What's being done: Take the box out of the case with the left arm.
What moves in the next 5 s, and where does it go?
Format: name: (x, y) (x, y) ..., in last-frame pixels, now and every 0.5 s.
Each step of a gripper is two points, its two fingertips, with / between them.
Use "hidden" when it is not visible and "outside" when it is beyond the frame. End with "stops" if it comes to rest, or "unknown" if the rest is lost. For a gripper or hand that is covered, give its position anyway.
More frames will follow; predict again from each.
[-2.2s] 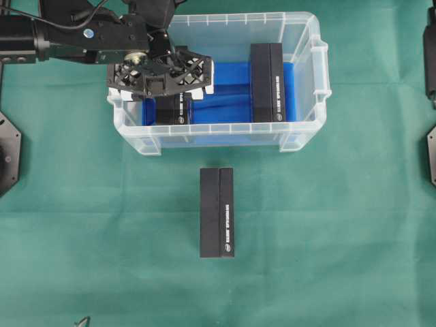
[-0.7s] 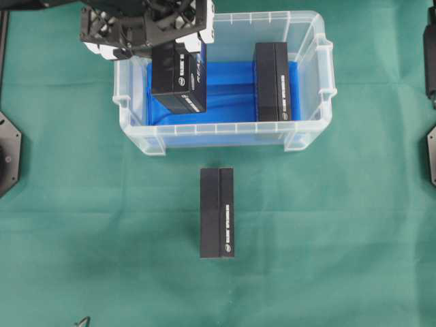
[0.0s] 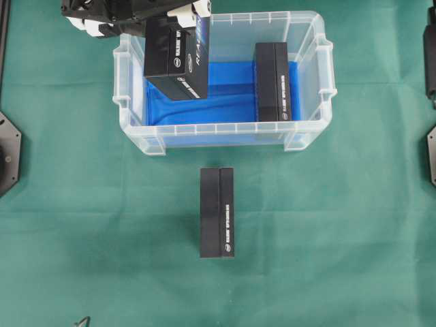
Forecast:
black RealSense box with blue side print: (176, 50) (176, 50) (176, 50) (176, 53) (176, 81) (162, 168) (146, 199) (143, 199) (139, 199) (141, 206) (144, 211)
robot's left gripper: (151, 29)/(194, 25) (151, 29)/(194, 25) (151, 29)/(194, 24) (151, 29)/(194, 25) (151, 68)/(195, 65) (134, 163)/(179, 160) (117, 203)/(163, 201) (109, 199)/(152, 198) (112, 203)/(151, 201) (122, 212)/(157, 210) (123, 217)/(157, 216)

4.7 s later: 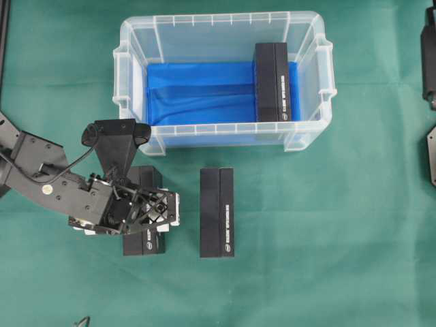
robot's left gripper: (123, 217)/(158, 216) (124, 218)/(158, 217) (120, 219)/(166, 218) (126, 220)/(174, 219) (98, 204)/(151, 204) (85, 202)/(138, 203) (30, 195)/(83, 198) (33, 178)/(86, 177) (37, 99)/(88, 96) (35, 79)/(85, 76) (44, 79)/(94, 75)

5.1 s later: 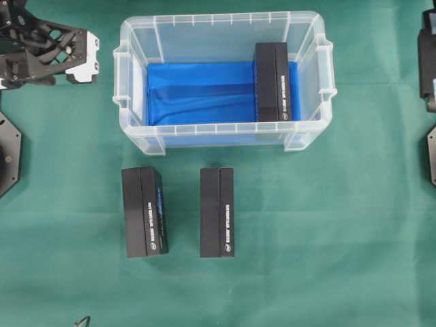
robot's left gripper: (48, 78)/(97, 75) (92, 72)/(143, 69) (171, 55)/(222, 55) (237, 57)/(288, 59) (260, 63)/(311, 68) (258, 65)/(309, 70) (258, 66)/(309, 70) (254, 72)/(304, 77) (253, 80)/(301, 83) (254, 78)/(301, 81) (254, 82)/(300, 85)

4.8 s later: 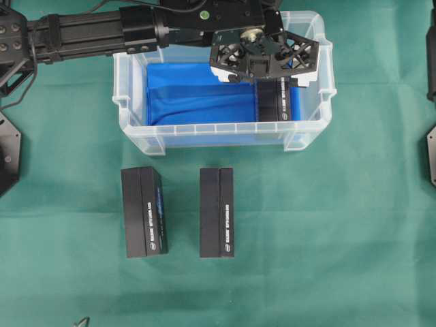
black RealSense box: (272, 84) (272, 84) (272, 84) (270, 84) (268, 82) (267, 70) (270, 48) (270, 40) (267, 40) (267, 40) (267, 67)
robot's left gripper: (254, 79)/(300, 82) (255, 83)/(300, 87) (253, 87)/(298, 90) (259, 87)/(293, 89) (259, 87)/(293, 89) (257, 65)/(296, 66) (251, 21)/(298, 21) (250, 13)/(299, 10) (246, 13)/(295, 10) stops

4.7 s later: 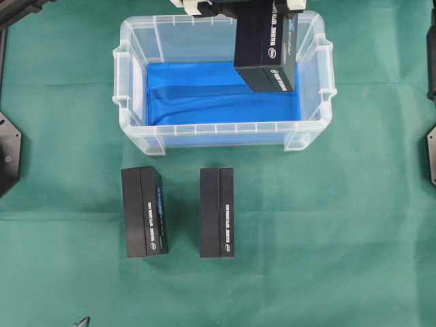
black RealSense box: (267, 40) (267, 89) (268, 138) (268, 187) (268, 198) (267, 196) (266, 198) (269, 204) (272, 207) (268, 212) (273, 214)
robot's left gripper: (246, 12)/(295, 10) (247, 17)/(297, 14) (253, 85)/(304, 83) (243, 182)/(295, 182) (243, 197)/(293, 198) (254, 196)/(301, 197) (252, 203)/(293, 201) (252, 203)/(289, 202) (258, 209)/(293, 210) (256, 213)/(291, 215) (251, 214)/(296, 216)

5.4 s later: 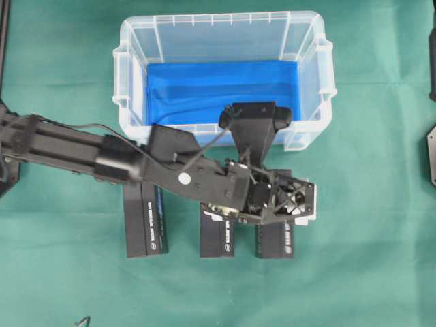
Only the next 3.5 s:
robot's left gripper: (249, 206)/(296, 208) (271, 189)/(324, 193) (259, 175)/(315, 181) (199, 166)/(254, 173) (119, 169)/(170, 175) (69, 171)/(116, 178) (60, 148)/(108, 151) (42, 103)/(90, 105)
robot's right gripper: outside outside outside (435, 102)/(435, 100) (434, 103)/(434, 101) stops

